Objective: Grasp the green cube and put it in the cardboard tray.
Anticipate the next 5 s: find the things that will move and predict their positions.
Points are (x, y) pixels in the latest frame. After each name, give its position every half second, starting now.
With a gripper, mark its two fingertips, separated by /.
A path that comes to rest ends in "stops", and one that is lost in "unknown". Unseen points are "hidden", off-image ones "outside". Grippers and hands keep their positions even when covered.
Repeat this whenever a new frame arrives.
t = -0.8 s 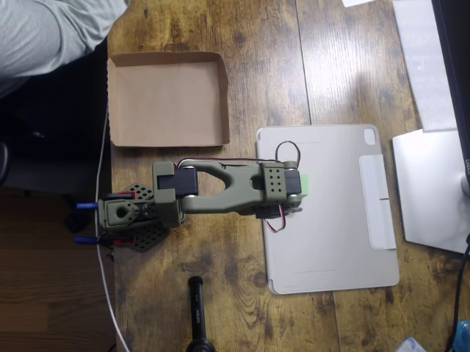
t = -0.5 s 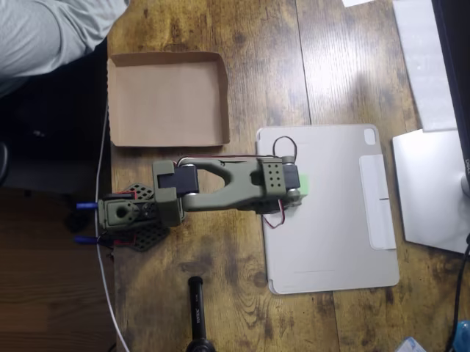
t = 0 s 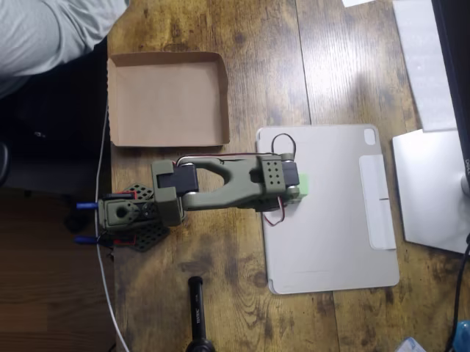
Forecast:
green cube: (295, 186) (295, 186) (295, 186) (295, 186) hidden hidden hidden hidden (185, 98) hidden (189, 116)
olive green robot gripper: (275, 190)/(274, 184) (286, 182)/(285, 175) (302, 178)/(296, 161) (309, 179)/(302, 155) (304, 185)/(298, 162) (299, 192)/(294, 170) (289, 179)/(283, 158) (262, 138)/(248, 120) (197, 100)/(173, 94) (203, 103)/(176, 94) (247, 141)/(234, 133)

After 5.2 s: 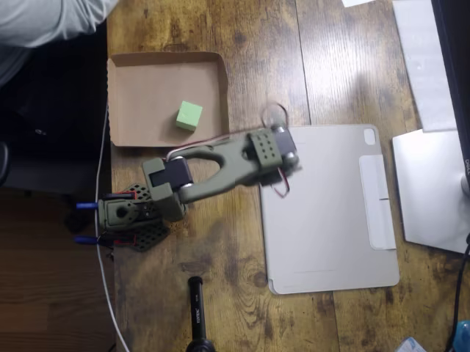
olive green robot gripper: (274, 166)/(272, 160) (276, 183)/(275, 177) stops

